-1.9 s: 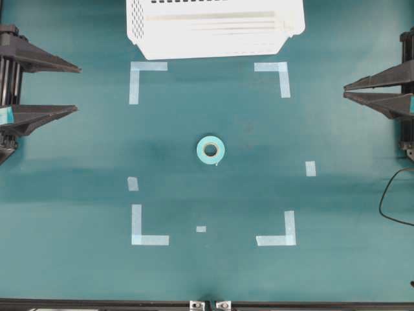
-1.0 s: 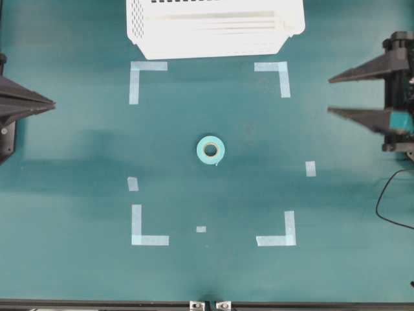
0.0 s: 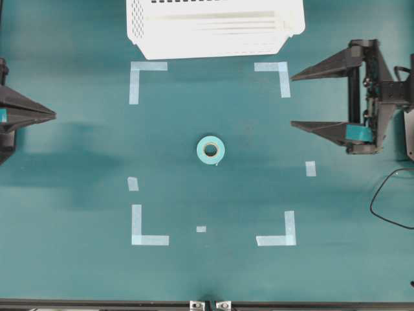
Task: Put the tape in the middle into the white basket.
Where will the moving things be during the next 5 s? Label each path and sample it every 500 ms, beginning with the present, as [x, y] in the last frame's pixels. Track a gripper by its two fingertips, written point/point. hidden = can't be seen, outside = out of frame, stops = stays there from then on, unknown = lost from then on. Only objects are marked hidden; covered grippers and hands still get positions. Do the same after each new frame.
robot's right gripper: [297, 130]/[295, 75] [268, 134]/[268, 83] [250, 140]/[250, 91] [242, 143]/[243, 97] [233, 150]/[235, 105] [221, 152]/[224, 109] [215, 155]/[219, 113] [213, 163]/[217, 123] [213, 165]/[217, 126] [210, 166]/[214, 127] [208, 167]/[212, 129]

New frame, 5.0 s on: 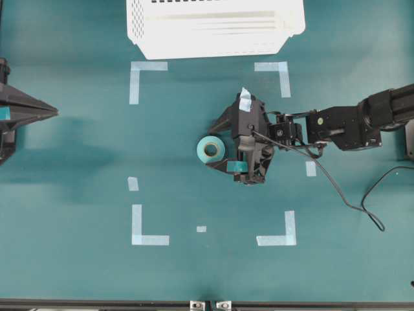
teal tape roll: [210, 150] [210, 150] [210, 150] [211, 149] [213, 148] [215, 148] [210, 139] [210, 130] [212, 113] [220, 69] [231, 31]
robot's right gripper: [207, 167]/[212, 129] [207, 167]/[212, 129] [207, 167]/[212, 129] [204, 167]/[209, 129] [204, 161]/[207, 136] [207, 160]/[211, 135] [200, 154]/[202, 126] [201, 140]/[204, 110] [203, 130]/[207, 100] [209, 79]/[218, 52] [218, 38]/[230, 13]

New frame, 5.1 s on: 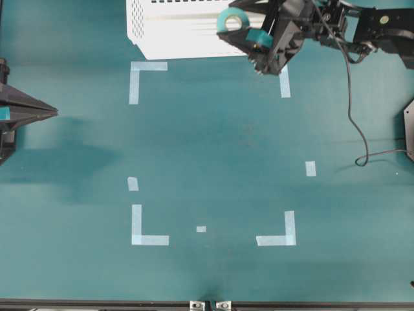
teal tape roll: [233, 23] [243, 0] hidden hidden [242, 33] stops
robot's right gripper: [221, 31]/[234, 6] [234, 3]/outside outside [237, 0]/outside [231, 7]/outside [224, 34]/outside [222, 110]/[227, 63] [233, 122]/[235, 74] [259, 121]/[261, 72] [287, 122]/[289, 72] [328, 125]/[330, 75]

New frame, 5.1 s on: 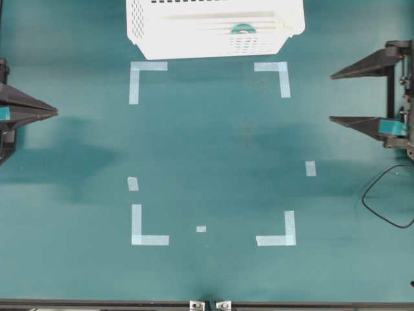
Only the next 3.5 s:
robot's right gripper: [335, 125]/[336, 75] [353, 128]/[354, 80] [355, 135]/[356, 89] [358, 141]/[358, 95] [359, 141]/[359, 97] [360, 141]/[360, 96] stops

